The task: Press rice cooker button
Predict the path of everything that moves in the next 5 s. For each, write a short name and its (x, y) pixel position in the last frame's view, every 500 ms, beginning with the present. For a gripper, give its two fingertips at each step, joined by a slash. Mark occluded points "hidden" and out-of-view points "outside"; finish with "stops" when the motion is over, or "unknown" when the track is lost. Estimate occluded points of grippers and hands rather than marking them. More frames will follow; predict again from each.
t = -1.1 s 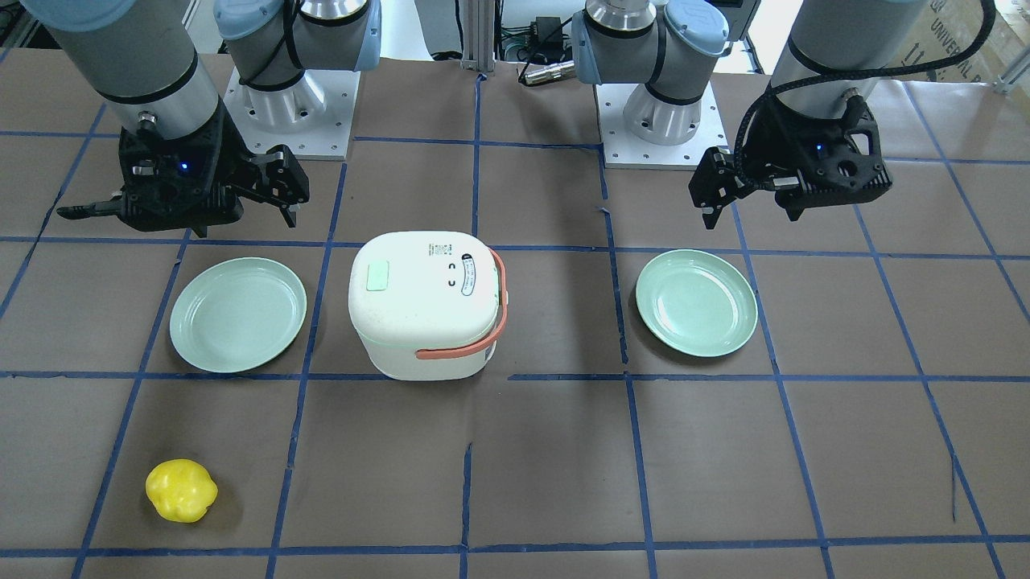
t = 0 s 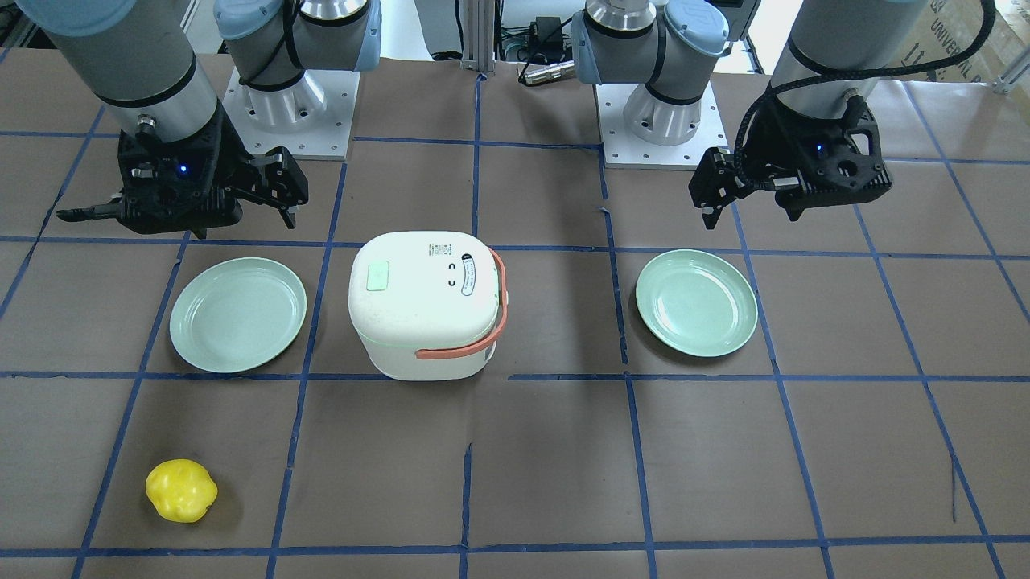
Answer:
robot's right gripper: (289, 223)/(207, 232) (286, 223)/(204, 231) (287, 223)/(204, 232) (288, 224)/(206, 232) (288, 223)/(206, 231) (312, 220)/(251, 227) (353, 251)/(353, 251) (383, 283)/(383, 283) (386, 286)/(386, 286) (379, 286)/(379, 287) (376, 286)/(376, 286)

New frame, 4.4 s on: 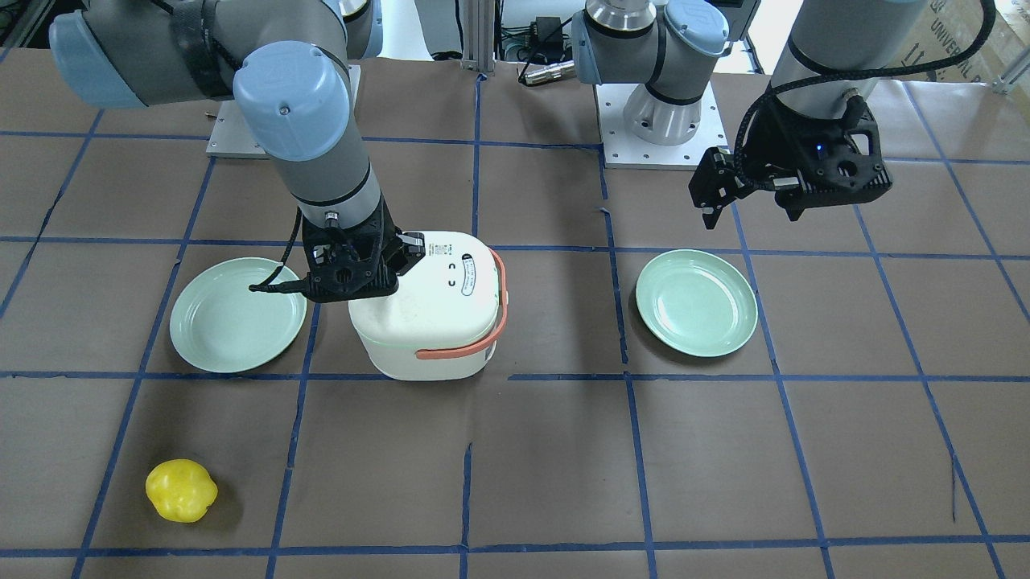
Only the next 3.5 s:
robot's right gripper: (382, 286)/(382, 286) (376, 287)/(376, 287) (377, 285)/(377, 285) (375, 282)/(374, 282) (349, 249)/(343, 249) (300, 216)/(229, 219) (292, 204)/(208, 208) (292, 208)/(208, 213)

